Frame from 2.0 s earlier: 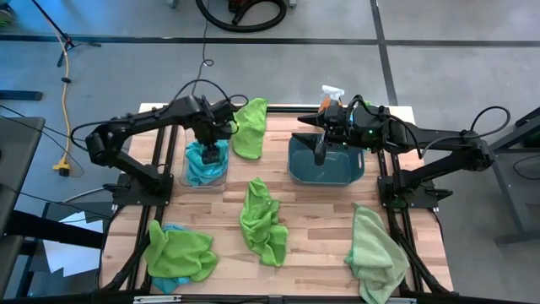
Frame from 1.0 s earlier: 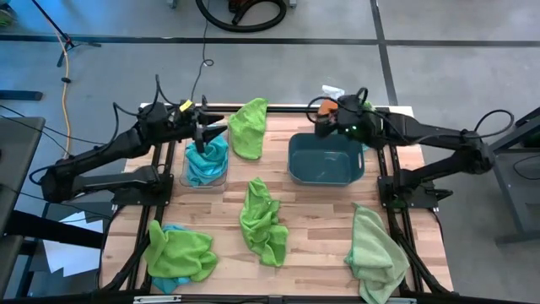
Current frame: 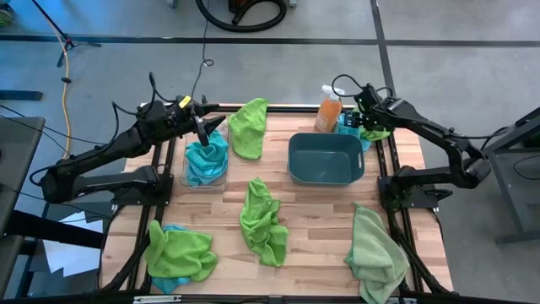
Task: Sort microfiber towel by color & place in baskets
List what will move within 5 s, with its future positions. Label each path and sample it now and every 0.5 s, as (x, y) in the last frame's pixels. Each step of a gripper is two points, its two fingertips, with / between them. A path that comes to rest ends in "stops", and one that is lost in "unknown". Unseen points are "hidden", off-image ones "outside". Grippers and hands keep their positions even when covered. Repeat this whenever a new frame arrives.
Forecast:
blue microfiber towel: (354, 135) (354, 134) (354, 133) (354, 131) (356, 122) (360, 105) (360, 93) (323, 106) (292, 123) (260, 141) (265, 154)
robot's left gripper: (220, 106)/(226, 116) (220, 106)/(226, 116) (220, 106)/(226, 116) (220, 106)/(226, 116) (220, 106)/(226, 116) (220, 106)/(226, 116) (220, 106)/(226, 116) (220, 107)/(226, 117) (228, 123)/(229, 134) (243, 130)/(244, 145) (262, 136)/(261, 152)
robot's right gripper: (354, 124)/(366, 126) (352, 130)/(363, 136) (354, 130)/(362, 135) (357, 131)/(357, 131) (364, 109)/(364, 109) (377, 78)/(377, 78) (375, 65)/(375, 65) (324, 86)/(324, 86) (282, 110)/(282, 110) (260, 115)/(260, 115) (260, 135)/(260, 135)

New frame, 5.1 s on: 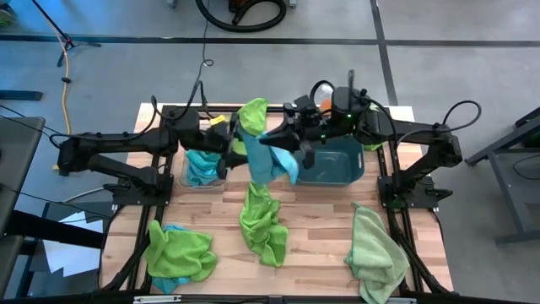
blue microfiber towel: (268, 156) (267, 171) (258, 164) (257, 141) (258, 136) (258, 135) (243, 140) (211, 135) (196, 138) (203, 146) (209, 149)
robot's left gripper: (263, 143)/(259, 159) (267, 173)/(256, 185) (262, 171)/(249, 184) (273, 139)/(271, 156) (273, 126)/(275, 144) (272, 130)/(272, 130) (261, 129)/(261, 129) (212, 117)/(212, 117) (208, 124)/(208, 124) (215, 141)/(215, 141) (219, 152)/(219, 152)
robot's right gripper: (262, 140)/(262, 140) (262, 128)/(262, 128) (261, 122)/(261, 122) (261, 121)/(261, 121) (260, 120)/(260, 120) (260, 126)/(260, 124) (278, 127)/(277, 113) (296, 115)/(300, 99) (296, 110)/(302, 95) (297, 112)/(302, 98) (293, 116)/(299, 102)

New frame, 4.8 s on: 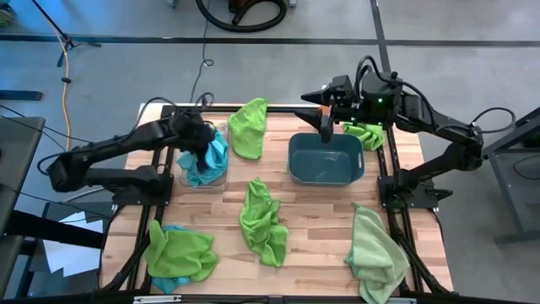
blue microfiber towel: (205, 149) (215, 147) (216, 148) (210, 154) (213, 158) (211, 158) (209, 156) (208, 155) (207, 154) stops
robot's left gripper: (216, 151)/(216, 151) (233, 147)/(233, 147) (227, 146)/(227, 146) (214, 157)/(214, 157) (213, 162)/(213, 162) (211, 155)/(213, 160) (205, 147)/(208, 157) (203, 143)/(207, 153) (225, 148)/(227, 159) (235, 141)/(235, 152) (232, 145)/(231, 156)
robot's right gripper: (296, 113)/(301, 99) (290, 121)/(296, 107) stops

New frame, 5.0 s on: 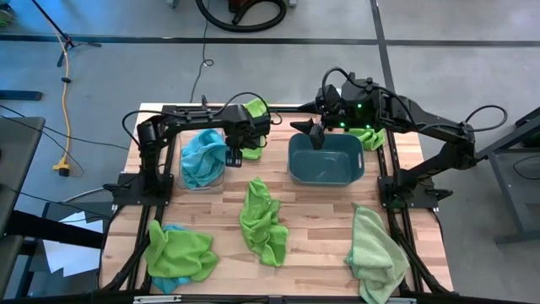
robot's left gripper: (232, 145)/(231, 156) (226, 147)/(225, 156) (223, 152)/(223, 152) (212, 136)/(212, 136) (210, 144)/(210, 144) (193, 160)/(193, 160) (207, 166)/(207, 167) (207, 159)/(211, 165) (208, 145)/(214, 154) (239, 164)/(240, 176) (257, 209)/(256, 223)
robot's right gripper: (291, 124)/(298, 111) (291, 125)/(298, 111) (292, 125)/(298, 112) (292, 125)/(298, 112) (292, 125)/(298, 112) (292, 125)/(298, 111) (292, 125)/(298, 111) (292, 125)/(298, 111) (292, 125)/(298, 110) (303, 140)/(308, 125) (312, 149)/(315, 133)

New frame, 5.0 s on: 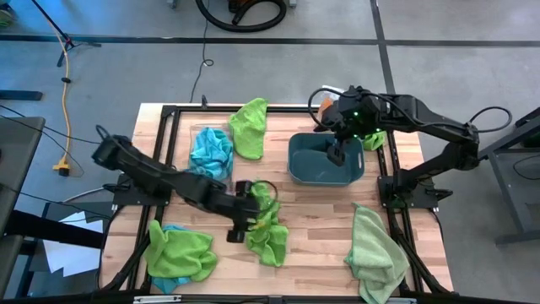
green microfiber towel: (262, 223) (262, 223) (267, 225) (261, 214) (246, 166) (248, 136) (256, 135) (259, 138) (262, 141) (266, 143) (307, 136)
robot's left gripper: (257, 209)/(256, 223) (257, 217)/(256, 230) (256, 219)/(256, 229) (253, 215)/(253, 215) (232, 165)/(232, 165) (243, 132)/(243, 132) (253, 135)/(253, 135) (262, 137)/(262, 137) (262, 132)/(262, 134) (261, 130)/(262, 140) (236, 129)/(238, 140)
robot's right gripper: (312, 149)/(315, 133) (313, 149)/(315, 132) (311, 146)/(315, 131) (307, 139)/(313, 127) (302, 134)/(308, 122) (299, 133)/(303, 118) (278, 137)/(279, 120) (264, 144)/(266, 128) (264, 141)/(264, 132) (266, 139)/(266, 139) (307, 131)/(307, 130)

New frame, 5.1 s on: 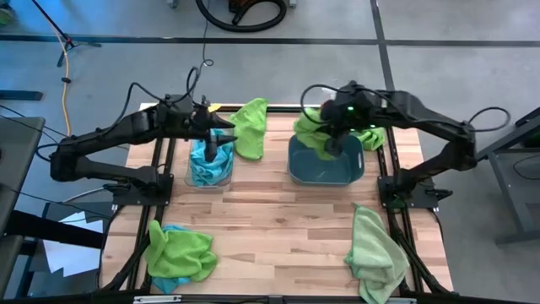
green microfiber towel: (316, 134) (332, 140) (328, 154) (326, 162) stops
robot's left gripper: (234, 127)/(236, 138) (234, 126)/(236, 136) (233, 124)/(236, 134) (233, 124)/(236, 134) (232, 125)/(235, 135) (232, 125)/(235, 135) (232, 125)/(235, 135) (231, 122)/(234, 132) (231, 123)/(235, 132) (233, 128)/(236, 136) (255, 151)/(254, 161)
robot's right gripper: (317, 129)/(317, 129) (332, 136)/(332, 136) (324, 148)/(324, 148) (323, 159)/(323, 159) (318, 163)/(326, 160) (316, 151)/(329, 148) (313, 136)/(322, 129) (315, 180)/(316, 171) (349, 229)/(353, 217) (367, 249)/(379, 240) (364, 255)/(377, 246)

